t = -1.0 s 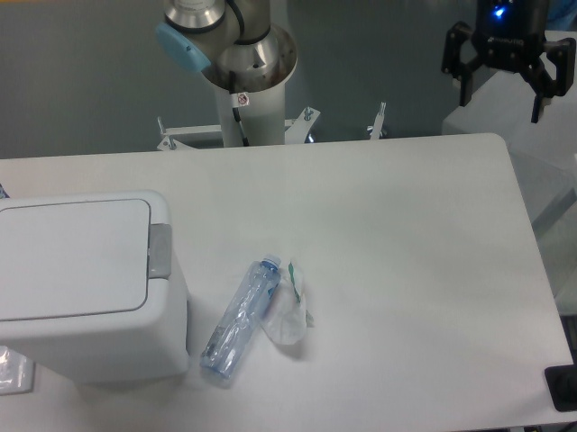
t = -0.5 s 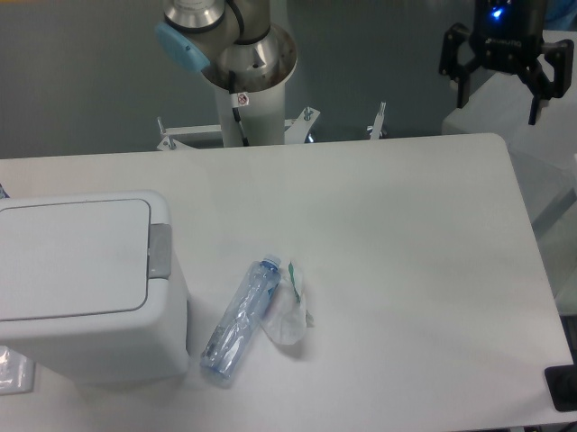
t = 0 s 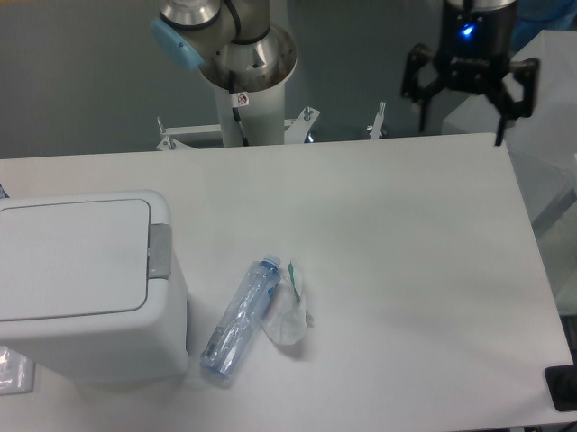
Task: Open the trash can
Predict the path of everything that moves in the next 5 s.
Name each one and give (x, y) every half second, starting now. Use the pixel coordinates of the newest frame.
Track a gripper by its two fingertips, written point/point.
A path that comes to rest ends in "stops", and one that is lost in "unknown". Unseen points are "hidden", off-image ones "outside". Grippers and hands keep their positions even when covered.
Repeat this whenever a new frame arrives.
white trash can lid: (72, 259) (72, 259) (72, 259) (72, 259) (72, 259) (72, 259) (72, 259) (72, 259) (72, 259) (42, 244) (5, 225)
gripper: (499, 141)/(428, 129) (416, 178)/(341, 166) (325, 209)/(250, 198) (268, 233)/(195, 224) (245, 255)/(173, 247) (236, 258)/(166, 251) (235, 260)/(165, 252) (233, 263)/(164, 255) stops

